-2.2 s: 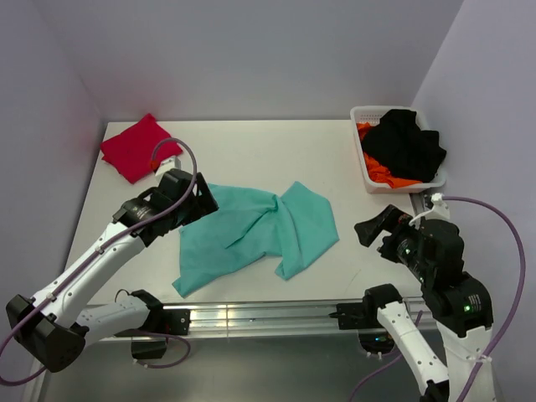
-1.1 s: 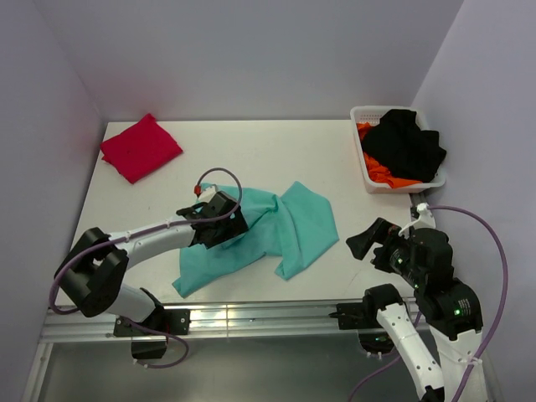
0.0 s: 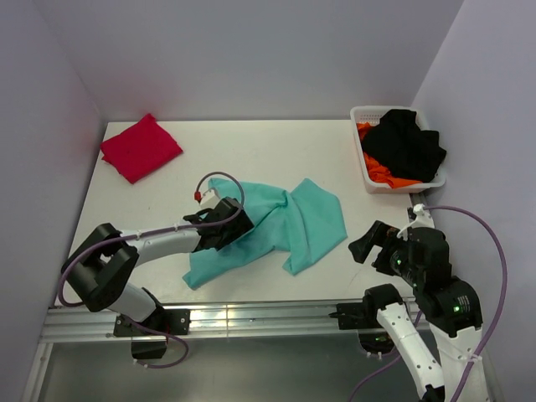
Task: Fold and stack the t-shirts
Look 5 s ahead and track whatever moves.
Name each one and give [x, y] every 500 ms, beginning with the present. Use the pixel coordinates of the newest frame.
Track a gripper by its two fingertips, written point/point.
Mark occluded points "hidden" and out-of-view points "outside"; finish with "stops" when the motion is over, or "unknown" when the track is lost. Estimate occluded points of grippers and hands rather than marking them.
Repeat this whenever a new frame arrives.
teal t-shirt: [262, 227] [262, 227] [263, 226] [267, 223] [268, 221] [270, 221] [271, 220] [271, 220] [269, 220] [267, 220] [264, 219]
robot's left gripper: [229, 239]/[251, 225] [231, 238]/[253, 224] [232, 243]/[254, 229] [237, 237]/[257, 224] [240, 226]/[259, 213] [248, 223]/[253, 220] [250, 222]/[250, 222] [249, 205]/[249, 205] [243, 203]/[243, 203] [228, 197]/[228, 197] [221, 201]/[221, 201]
robot's right gripper: [351, 244]/[378, 253] [351, 245]/[378, 253] [351, 245]/[378, 254] [350, 245]/[378, 254] [350, 245]/[378, 254] [351, 245]/[378, 254] [351, 246]/[379, 254] [351, 246]/[379, 254] [346, 246]/[372, 254] [314, 255]/[341, 262] [293, 264]/[320, 268]

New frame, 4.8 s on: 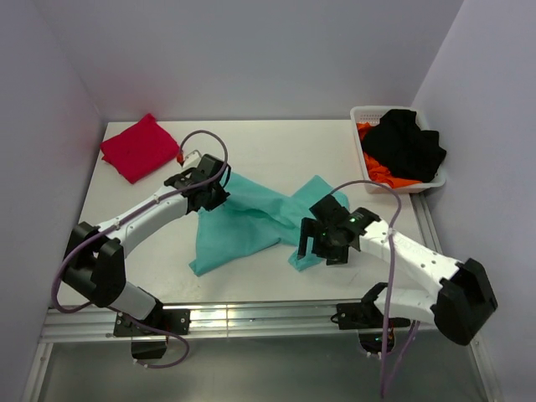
teal t-shirt: [265, 219] [262, 220] [256, 220] [237, 218] [246, 209] [254, 235] [250, 228] [245, 221] stops
robot's left gripper: [222, 199]/[222, 199] [217, 200]/[217, 200] [209, 202]/[209, 202] [201, 164]/[201, 164] [163, 149]/[163, 149] [134, 143]/[134, 143] [195, 139]/[196, 139] [167, 120]/[189, 102] [187, 172]/[189, 170] [197, 183]/[197, 183] [199, 207]/[199, 207]
robot's right gripper: [299, 257]/[326, 262] [290, 264]/[316, 267] [304, 263]/[304, 263] [318, 209]/[318, 209] [368, 213]/[368, 213] [375, 193]/[375, 193] [322, 175]/[323, 175] [330, 113]/[357, 124] [271, 150]/[271, 150] [274, 160]/[274, 160] [289, 165]/[289, 165]

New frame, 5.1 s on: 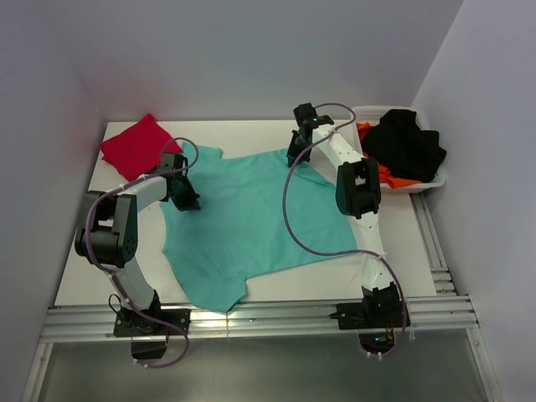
teal t-shirt: [245, 220] [245, 219] [245, 218] [245, 218] [248, 217] [260, 211] stops
robot's left gripper: [199, 207]/[199, 207] [199, 205]/[199, 205] [184, 192]/[199, 183] [176, 182]/[193, 171] [167, 192]/[185, 180] [166, 197]/[184, 185] [167, 197]/[186, 185] [165, 199]/[185, 186] [184, 274]/[199, 259] [203, 296]/[220, 284] [204, 303]/[218, 292]
robot's right gripper: [290, 165]/[290, 165] [330, 158]/[330, 158] [352, 121]/[367, 135] [262, 173]/[262, 173] [269, 175]/[269, 175] [289, 172]/[289, 172] [290, 164]/[293, 166] [299, 139]/[322, 153] [321, 203]/[346, 216] [330, 211]/[356, 223] [336, 215]/[362, 228]

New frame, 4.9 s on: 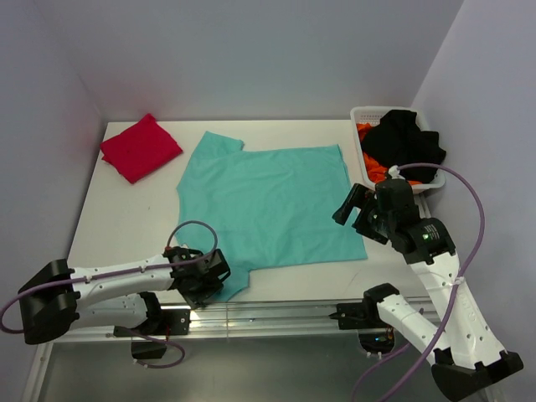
teal t-shirt: [262, 210] [262, 210] [261, 211] [262, 207] [263, 203] [263, 202] [264, 201] [264, 199] [259, 193] [259, 188] [259, 188]
robot's left gripper: [203, 303]/[218, 292] [210, 301]/[219, 294] [215, 289]/[215, 289] [214, 257]/[214, 257] [203, 247]/[203, 247] [200, 243]/[200, 243] [199, 241]/[199, 241] [197, 237]/[197, 237] [197, 214]/[197, 214] [186, 184]/[208, 168] [172, 171]/[194, 153]
robot's right gripper: [335, 215]/[362, 228] [337, 220]/[365, 233] [339, 226]/[366, 238] [338, 257]/[365, 273] [341, 250]/[363, 265] [342, 256]/[357, 268] [348, 265]/[352, 269] [351, 263]/[351, 263] [349, 231]/[349, 231] [333, 181]/[354, 196] [339, 163]/[363, 178]

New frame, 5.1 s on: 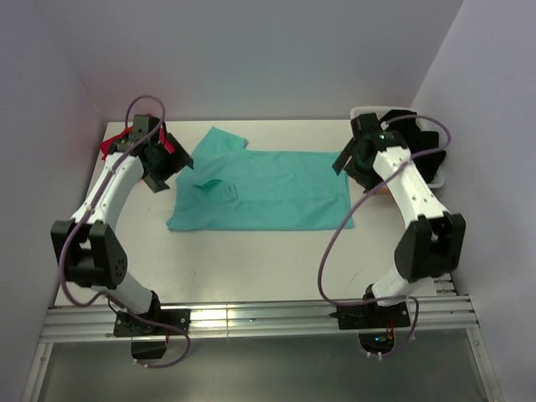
teal t-shirt: [259, 188] [259, 188] [259, 191] [258, 198] stops
robot's left gripper: [169, 187]/[192, 168] [171, 226]/[193, 208] [177, 222]/[197, 207] [167, 242]/[189, 226] [164, 203]/[188, 185] [186, 135]/[203, 121] [192, 139]/[204, 125] [205, 143]/[220, 131] [213, 145]/[217, 141] [212, 148]/[212, 148] [205, 154]/[205, 154]
robot's right gripper: [340, 174]/[364, 190] [340, 213]/[340, 213] [330, 214]/[330, 214] [343, 231]/[343, 231] [336, 198]/[362, 212] [331, 158]/[356, 172] [332, 168]/[357, 181] [328, 168]/[353, 181] [330, 173]/[355, 185] [317, 146]/[340, 157] [327, 156]/[349, 164]

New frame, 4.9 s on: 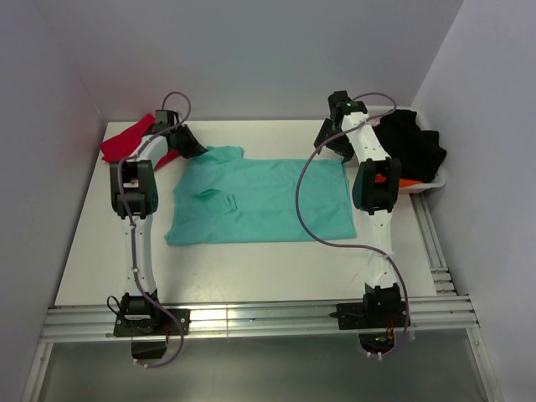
teal t-shirt: [259, 199] [259, 199] [259, 199] [260, 200] [262, 199] [266, 196] [263, 202] [264, 210] stops
robot's left gripper: [207, 153]/[207, 153] [205, 154]/[205, 154] [205, 154]/[205, 154] [201, 155]/[201, 155] [200, 155]/[200, 155] [195, 142]/[195, 142] [195, 152]/[195, 152] [185, 197]/[205, 188] [177, 207]/[202, 194] [198, 208]/[206, 204] [213, 182]/[213, 182]
robot's right gripper: [321, 154]/[343, 163] [333, 157]/[352, 163] [341, 166]/[345, 167] [345, 167]/[345, 167] [344, 165]/[344, 165] [352, 152]/[352, 152] [351, 169]/[351, 169] [351, 197]/[370, 206] [345, 201]/[370, 212] [342, 198]/[342, 198] [341, 216]/[341, 216]

